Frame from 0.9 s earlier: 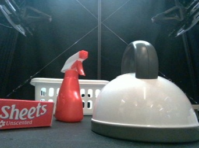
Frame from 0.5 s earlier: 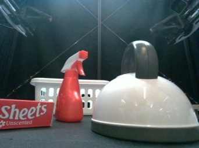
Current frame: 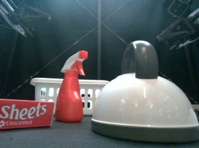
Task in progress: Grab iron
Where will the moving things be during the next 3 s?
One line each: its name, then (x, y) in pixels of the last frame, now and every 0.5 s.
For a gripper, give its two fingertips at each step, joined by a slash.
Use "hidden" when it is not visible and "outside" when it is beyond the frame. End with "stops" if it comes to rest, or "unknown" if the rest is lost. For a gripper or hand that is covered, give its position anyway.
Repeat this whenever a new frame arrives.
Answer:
left gripper: (50, 17)/(49, 19) (49, 19)/(48, 21) (49, 19)/(48, 21) (49, 19)/(48, 22) (49, 20)/(48, 23) stops
right gripper: (157, 37)/(159, 40) (190, 33)/(193, 36) outside outside outside outside outside

